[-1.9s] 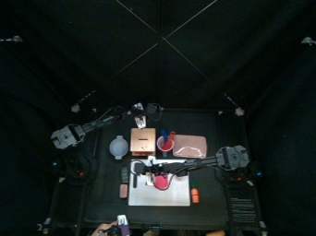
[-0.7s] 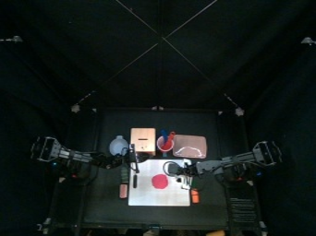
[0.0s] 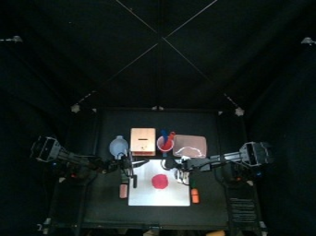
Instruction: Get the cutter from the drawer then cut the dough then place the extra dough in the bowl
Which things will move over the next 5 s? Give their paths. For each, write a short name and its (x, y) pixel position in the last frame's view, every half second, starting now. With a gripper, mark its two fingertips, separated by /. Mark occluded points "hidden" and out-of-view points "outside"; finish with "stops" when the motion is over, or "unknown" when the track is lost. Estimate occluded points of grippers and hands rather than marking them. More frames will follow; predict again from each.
left gripper: (149, 161)/(149, 160) (148, 161)/(148, 160) (142, 160)/(142, 159) (137, 159)/(136, 158) (132, 159)/(132, 157) (133, 159)/(133, 157) (134, 160)/(133, 158) (140, 162)/(139, 160) (146, 164)/(146, 163) (151, 174)/(151, 167) (153, 182)/(154, 173)
right gripper: (178, 179)/(179, 174) (178, 180)/(179, 175) (172, 181)/(172, 176) (165, 182)/(166, 177) (160, 182)/(160, 177) (160, 182)/(160, 177) (159, 182)/(160, 177) (159, 182)/(160, 175) (169, 181)/(168, 174) (169, 181)/(169, 175) (166, 182)/(166, 176)

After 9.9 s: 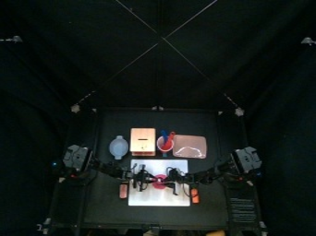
right gripper: (160, 184)/(161, 180) (160, 184)/(161, 180) (160, 184)/(161, 180) (160, 184)/(161, 180) (160, 184)/(161, 180) (160, 184)/(161, 180) (160, 186)/(161, 181) (160, 188)/(161, 182) stops

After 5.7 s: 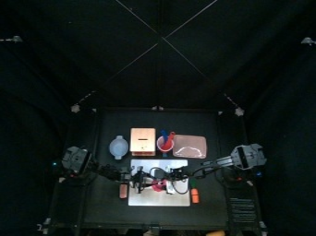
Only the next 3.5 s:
right gripper: (162, 189)/(160, 181) (161, 188)/(161, 180) (160, 187)/(160, 180) (160, 187)/(160, 180) (159, 186)/(160, 181) (160, 185)/(160, 180) (165, 182)/(165, 176) (170, 180)/(170, 174)

